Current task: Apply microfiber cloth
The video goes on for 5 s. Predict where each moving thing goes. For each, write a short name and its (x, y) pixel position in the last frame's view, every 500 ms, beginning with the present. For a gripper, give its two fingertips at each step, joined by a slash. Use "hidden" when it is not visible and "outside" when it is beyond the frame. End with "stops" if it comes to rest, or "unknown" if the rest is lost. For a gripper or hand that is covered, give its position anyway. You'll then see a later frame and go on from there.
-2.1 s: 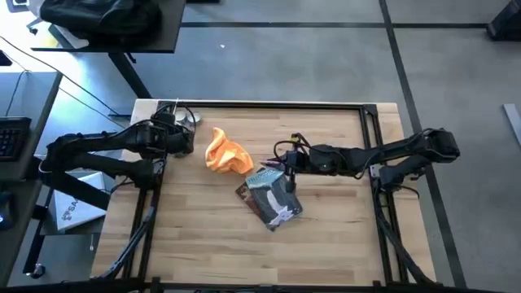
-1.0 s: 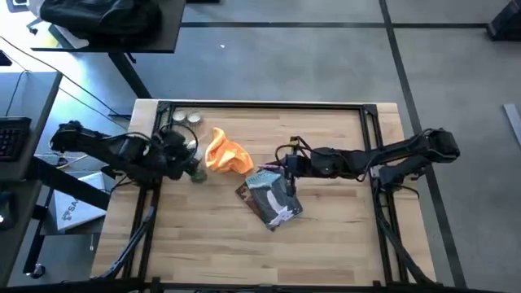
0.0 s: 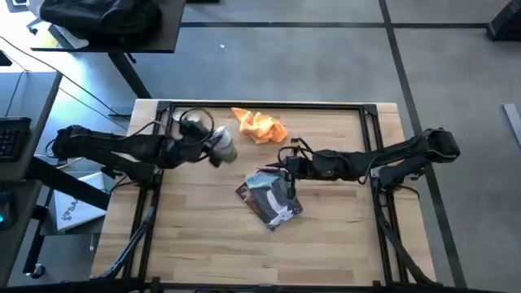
spray bottle with white cap: (225, 145) (215, 187) (211, 201) (210, 196) (209, 191) (207, 186) (206, 182) (204, 179) stops
smartphone: (273, 170) (260, 192) (255, 189) (254, 172) (253, 154) (253, 145) (252, 142) (251, 140) (249, 140) (247, 139) (245, 136)
left gripper: (221, 144)/(224, 130) (211, 178)/(209, 168) (207, 191)/(203, 182) (207, 188)/(202, 180) (207, 186)/(202, 177) (208, 183)/(202, 174) (208, 179)/(201, 171) (207, 176)/(201, 167) (203, 170)/(198, 161) (198, 161)/(193, 153) (201, 159)/(199, 153)
right gripper: (265, 169)/(265, 164) (254, 189)/(255, 184) (250, 186)/(251, 182) (251, 169)/(252, 164) (251, 151)/(254, 147) (251, 142)/(254, 138) (250, 140)/(253, 136) (250, 138)/(252, 133) (248, 137)/(250, 133) (246, 134)/(248, 130) (244, 131)/(246, 126)

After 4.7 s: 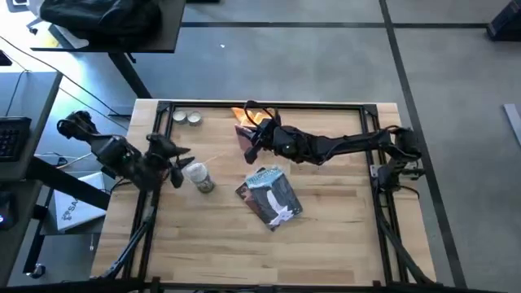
smartphone: (247, 138) (244, 135) (245, 129) (247, 131) (246, 132) (245, 134) (244, 139) (244, 139) (243, 145) (242, 150) (241, 152)
left gripper: (195, 158)/(190, 150) (205, 160)/(204, 155) (206, 158)/(206, 154) (208, 167)/(211, 164) (207, 169)/(210, 167) (204, 170)/(208, 168) stops
right gripper: (245, 133)/(247, 129) (243, 129)/(245, 125) (243, 122)/(246, 118) (245, 124)/(247, 120) (244, 127)/(247, 123) (243, 131)/(246, 127) (243, 137)/(246, 133) (243, 137)/(246, 133) (242, 142)/(245, 138) (241, 147)/(244, 143) (240, 149)/(242, 144)

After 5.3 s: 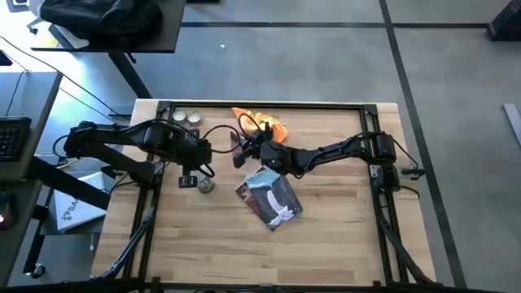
smartphone: (239, 145) (234, 136) (243, 155) (244, 167) (244, 178) (244, 182) (244, 181) (241, 177) (239, 175) (239, 175) (240, 170)
left gripper: (203, 173)/(207, 171) (201, 170)/(205, 168) (200, 168)/(204, 166) (220, 163)/(221, 156) (234, 159)/(236, 151) (251, 165)/(257, 161) (246, 153)/(250, 147) (243, 152)/(246, 146) (244, 157)/(248, 153) (244, 159)/(248, 155) (241, 154)/(244, 151)
right gripper: (238, 142)/(240, 138) (233, 133)/(235, 129) (239, 154)/(242, 151) (237, 181)/(240, 178) (237, 198)/(240, 195) (237, 201)/(240, 198) (237, 202)/(240, 199) (235, 199)/(238, 196) (233, 197)/(237, 195) (232, 197)/(236, 194) (231, 201)/(237, 198)

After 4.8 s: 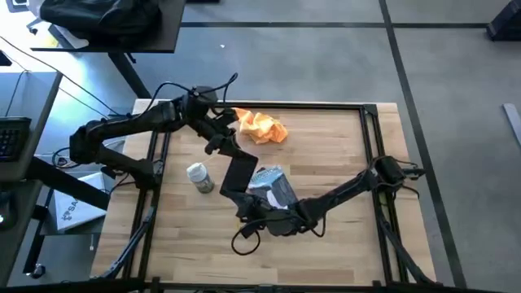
smartphone: (239, 174) (240, 164) (242, 175) (245, 175) (248, 175) (248, 165) (248, 152) (248, 139) (242, 140) stops
left gripper: (243, 159)/(246, 155) (239, 148)/(241, 145) (242, 165)/(244, 162) (243, 167)/(245, 164) (245, 170)/(246, 166) (237, 168)/(239, 163) (227, 164)/(229, 159) (218, 161)/(219, 155) (210, 160)/(211, 156) (204, 160)/(206, 157) (203, 162)/(205, 159)
right gripper: (230, 196)/(235, 194) (232, 208)/(239, 203) (247, 195)/(250, 187) (247, 185)/(250, 178) (247, 175)/(250, 169) (247, 164)/(250, 158) (247, 153)/(250, 148) (247, 141)/(250, 137) (241, 140)/(244, 136) stops

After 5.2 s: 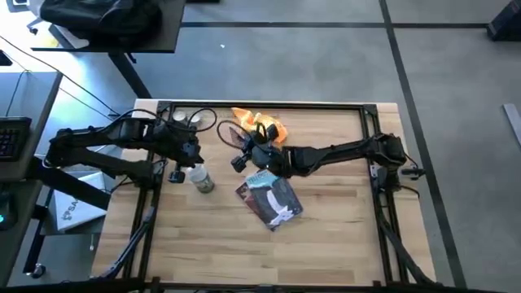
smartphone: (239, 141) (242, 149) (238, 152) (236, 149) (235, 146) (237, 146) (237, 148) (236, 151) (236, 154) (234, 152) (232, 151)
right gripper: (239, 142)/(242, 138) (241, 151)/(244, 146) (237, 153)/(240, 149) (235, 150)/(239, 146) (235, 148)/(238, 144) (237, 147)/(240, 143) (236, 150)/(240, 146) (236, 152)/(239, 148) (235, 154)/(238, 150) (233, 152)/(236, 148) (231, 150)/(234, 145)

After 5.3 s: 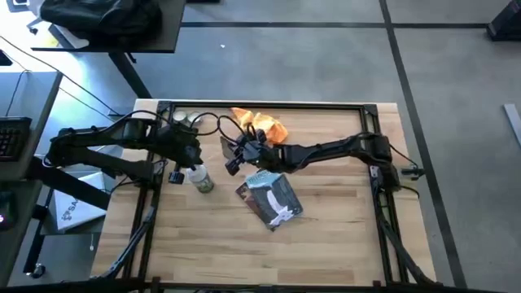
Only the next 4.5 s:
smartphone: (231, 150) (236, 136) (238, 151) (247, 151) (258, 144) (272, 141) (291, 142) (296, 146) (302, 148) (302, 150)
left gripper: (201, 164)/(204, 161) (201, 164)/(204, 161) (201, 164)/(204, 161) (201, 154)/(203, 151) (200, 141)/(203, 137) (212, 131)/(214, 127) (241, 126)/(243, 122) (258, 125)/(267, 118) (260, 130)/(273, 122) (259, 134)/(270, 126)
right gripper: (230, 148)/(233, 144) (235, 134)/(238, 130) (237, 149)/(240, 145) (245, 149)/(248, 145) (255, 144)/(258, 140) (269, 141)/(272, 137) (290, 142)/(293, 138) (294, 146)/(297, 142) (299, 148)/(302, 144) (299, 150)/(302, 146)

